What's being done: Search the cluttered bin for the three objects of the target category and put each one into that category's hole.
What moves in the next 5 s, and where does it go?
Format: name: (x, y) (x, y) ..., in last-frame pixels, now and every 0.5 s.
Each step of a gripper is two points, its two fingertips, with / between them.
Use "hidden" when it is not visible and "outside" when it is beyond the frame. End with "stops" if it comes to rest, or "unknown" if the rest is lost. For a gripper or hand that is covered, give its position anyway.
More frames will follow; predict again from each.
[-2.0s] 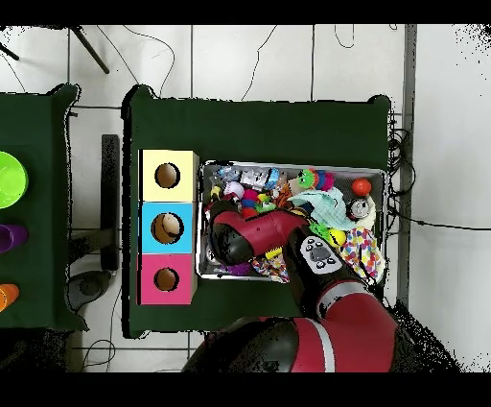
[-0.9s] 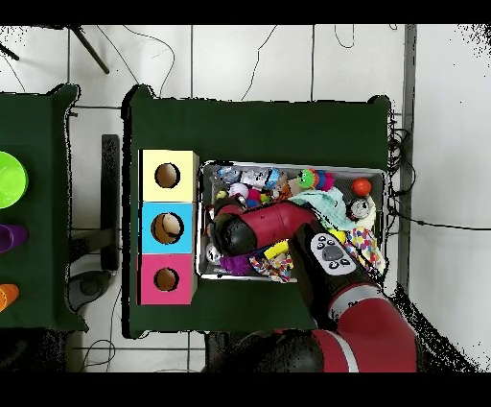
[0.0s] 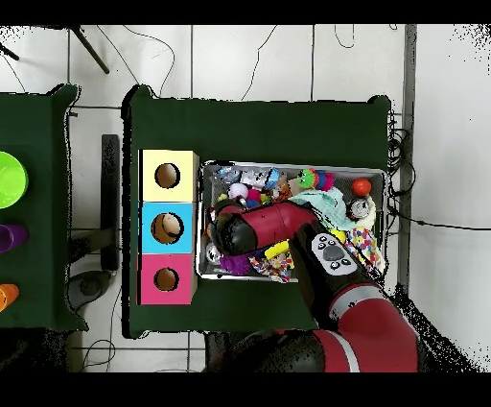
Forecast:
gripper: (227, 201)/(227, 201) (229, 202)/(229, 202) (227, 201)/(227, 201) (230, 196)/(230, 196) (239, 191)/(239, 191) (242, 195)/(242, 195) (236, 199)/(236, 199) (229, 212)/(229, 212) (226, 218)/(226, 218) (228, 219)/(228, 219) (222, 219)/(222, 219)

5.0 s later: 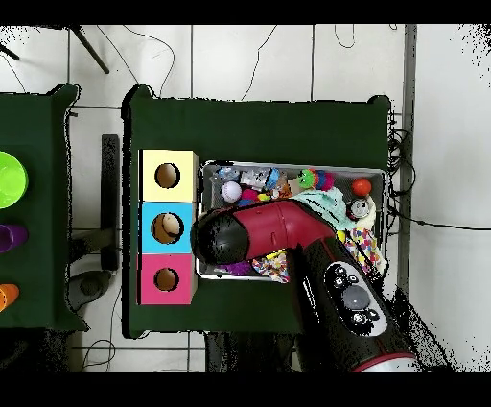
gripper: (222, 219)/(222, 219) (219, 225)/(219, 225) (226, 231)/(226, 231) (231, 233)/(231, 233) (228, 243)/(228, 243) (224, 254)/(224, 254) (223, 263)/(223, 263) (216, 276)/(216, 276) (210, 280)/(210, 280) (203, 282)/(203, 282) (198, 283)/(198, 283)

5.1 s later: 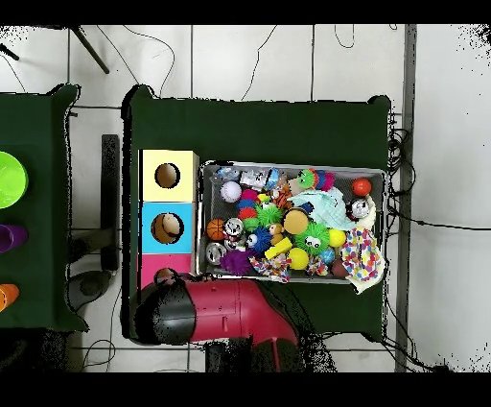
small black and yellow plush animal: (191, 280) (191, 275) (188, 276) (187, 276) (184, 273) (183, 276) (183, 282) (179, 286) (172, 290) (166, 291) (166, 291)
gripper: (195, 281)/(195, 281) (192, 275)/(192, 275) (191, 278)/(191, 278) (190, 278)/(190, 278) (188, 273)/(188, 273) (186, 278)/(186, 278) (186, 282)/(186, 282) (181, 289)/(181, 289) (173, 291)/(173, 291) (167, 292)/(167, 292) (168, 291)/(168, 291)

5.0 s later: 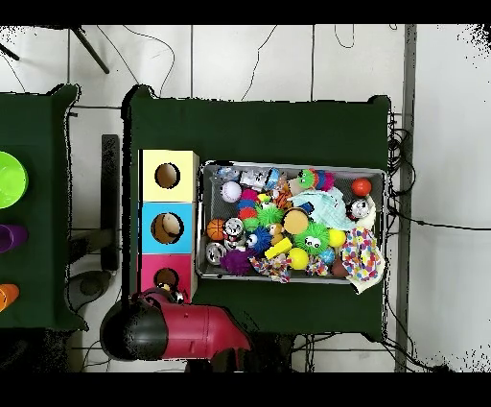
small black and yellow plush animal: (166, 291) (166, 287) (168, 281) (172, 276) (174, 274) (173, 273) (170, 273) stops
gripper: (168, 292)/(168, 292) (169, 287)/(169, 287) (169, 279)/(169, 279) (177, 274)/(177, 274) (178, 275)/(178, 275) (176, 273)/(176, 273) (173, 273)/(173, 273) stops

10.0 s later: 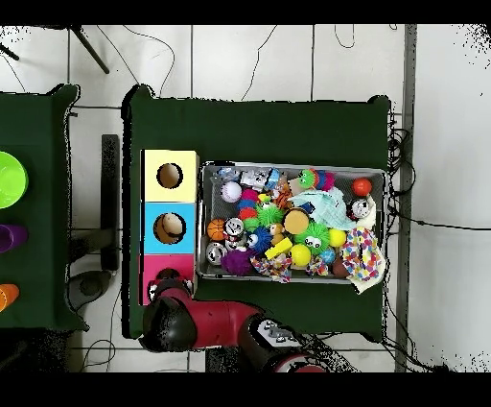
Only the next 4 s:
gripper: (165, 275)/(176, 273) (170, 274)/(170, 274) (171, 275)/(171, 275) (173, 278)/(173, 278) (173, 286)/(173, 286) (173, 287)/(173, 287) (178, 290)/(178, 290) (193, 268)/(193, 268) (209, 251)/(209, 251)

